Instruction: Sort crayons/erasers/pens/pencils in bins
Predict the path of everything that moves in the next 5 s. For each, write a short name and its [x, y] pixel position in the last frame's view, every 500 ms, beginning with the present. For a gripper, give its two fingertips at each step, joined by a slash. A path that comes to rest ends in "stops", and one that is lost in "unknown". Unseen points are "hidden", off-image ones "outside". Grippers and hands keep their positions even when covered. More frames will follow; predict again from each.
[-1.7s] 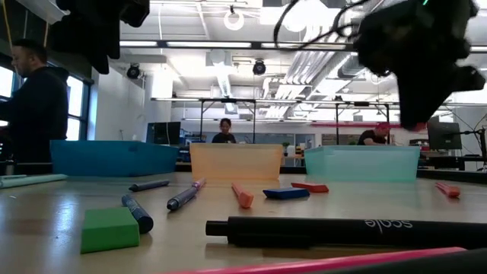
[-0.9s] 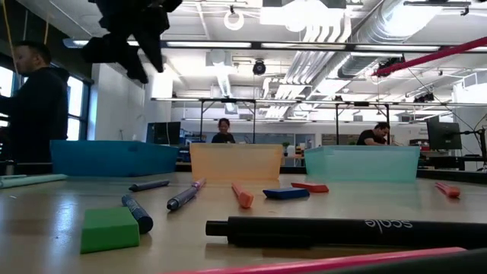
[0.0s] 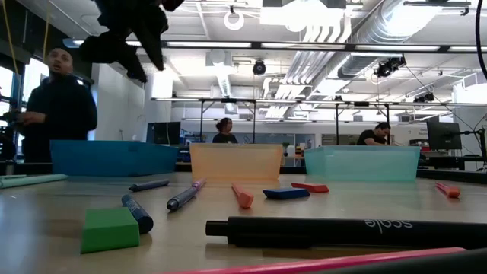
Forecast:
blue crayon: [137, 213] [137, 213] [137, 213] [137, 213] [137, 213] [137, 213] [138, 213] [145, 213] [156, 212] stops
robot's left gripper: [145, 84]/[159, 74] [131, 100]/[145, 97] [132, 94]/[147, 89] [109, 83]/[127, 74] [105, 79]/[122, 69] [131, 92]/[148, 81] [144, 133]/[163, 126] [142, 172]/[162, 168] [128, 196]/[147, 196] [130, 197]/[131, 197] [129, 197]/[130, 197]
robot's right gripper: outside outside outside outside outside outside [483, 47]/outside [470, 56]/[478, 67] [471, 57]/[479, 69] [466, 57]/[474, 68] [461, 57]/[470, 68]

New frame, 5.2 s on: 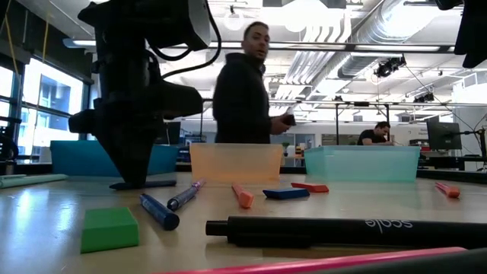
dark gray crayon: [143, 184] [134, 167] [149, 99] [154, 68] [146, 72] [136, 83] [128, 109] hidden hidden hidden hidden
robot's left gripper: [130, 190]/[131, 190] [132, 171]/[132, 170] [151, 102]/[152, 101] [148, 69]/[148, 69] [143, 69]/[143, 68] [128, 83]/[129, 83] [124, 115]/[124, 115] [123, 141]/[123, 141] [124, 147]/[126, 147] [120, 147]/[129, 147] [144, 120]/[151, 118]
robot's right gripper: [461, 57]/[470, 68] [461, 56]/[470, 68] [459, 55]/[468, 66] [444, 54]/[454, 66] [408, 52]/[420, 64] [376, 63]/[389, 72] [345, 71]/[355, 78] [325, 76]/[331, 81] [321, 79]/[326, 83] [318, 75]/[324, 82] [314, 63]/[322, 73]

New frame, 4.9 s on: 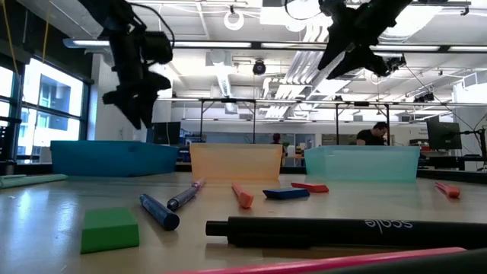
red eraser: [310, 187] [310, 187] [310, 187] [310, 187] [310, 187] [310, 187] [310, 187] [310, 187] [274, 162] [289, 137] [305, 112]
robot's left gripper: [140, 127]/[148, 125] [144, 94]/[150, 90] [124, 95]/[129, 89] [117, 103]/[121, 98] stops
robot's right gripper: [318, 69]/[326, 78] [297, 51]/[305, 63] [297, 66]/[308, 76] [292, 106]/[305, 112] [290, 147]/[311, 151] [296, 181]/[318, 181] [304, 193]/[318, 193] [309, 194]/[315, 193] [269, 159]/[276, 160] [268, 127]/[273, 127] [298, 109]/[301, 109]

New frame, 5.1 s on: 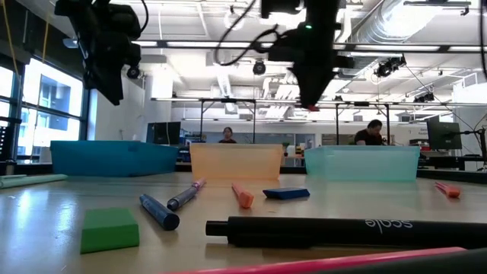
red eraser: [308, 107] [336, 112] [348, 132] hidden hidden hidden hidden hidden hidden hidden hidden
robot's left gripper: [117, 103]/[120, 98] [120, 103]/[126, 97] [144, 92]/[150, 85] [158, 80]/[165, 71] [163, 85]/[171, 75] [193, 99]/[202, 87] [201, 97]/[212, 85] [200, 75]/[211, 66] [200, 103]/[213, 96] [199, 147]/[218, 141] [198, 171]/[217, 167]
robot's right gripper: [308, 107]/[311, 107] [333, 113]/[337, 114] [347, 140]/[351, 140] [349, 150]/[352, 150] [347, 160]/[350, 160] [345, 160]/[353, 160] [342, 137]/[351, 139] [342, 128]/[351, 130] stops

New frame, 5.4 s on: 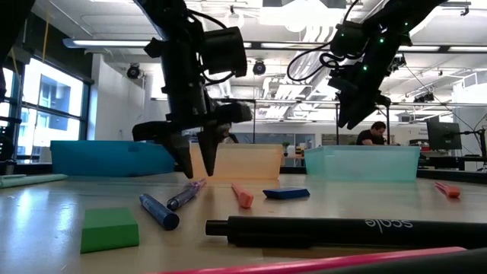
translucent purple pen: [198, 185] [192, 184] [175, 182] [154, 164] [210, 107] [221, 109] [223, 115] [224, 122] [225, 129] hidden hidden
robot's left gripper: [191, 177]/[208, 175] [185, 189]/[199, 188] [184, 190]/[189, 190] [191, 170]/[197, 169] [229, 108]/[233, 106] [226, 101]/[230, 99] [227, 139]/[230, 138] [229, 146]/[234, 144] [226, 129]/[234, 125] [222, 83]/[228, 77] [198, 88]/[205, 81]
robot's right gripper: [339, 127]/[347, 129] [339, 127]/[347, 129] [339, 127]/[347, 129] [339, 127]/[347, 129] [339, 127]/[347, 129] [334, 124]/[343, 127] [331, 123]/[341, 126] [329, 121]/[339, 125] [326, 119]/[335, 123] [330, 97]/[335, 103] [350, 94]/[345, 99]

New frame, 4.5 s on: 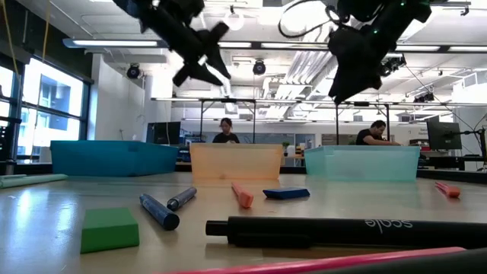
pink pencil with orange eraser cap: [447, 190] [447, 190] [447, 190] [447, 190] [447, 190] [447, 190] [449, 190] [452, 190] [456, 190] [455, 189] [427, 180]
robot's left gripper: [222, 83]/[228, 77] [198, 88]/[205, 81] [183, 100]/[190, 91] [181, 97]/[186, 88] [182, 96]/[185, 88] [183, 96]/[186, 88] [183, 96]/[187, 87] [183, 96]/[187, 87] [184, 95]/[187, 87] [183, 96]/[186, 87] [178, 96]/[182, 88]
robot's right gripper: [330, 97]/[335, 103] [350, 94]/[345, 99] [364, 90]/[370, 102] [389, 104]/[408, 111] [404, 133]/[426, 136] [427, 152]/[450, 154] [428, 183]/[454, 188] [439, 192]/[458, 195] [445, 193]/[454, 195] [445, 193]/[447, 194] [417, 183]/[417, 183]

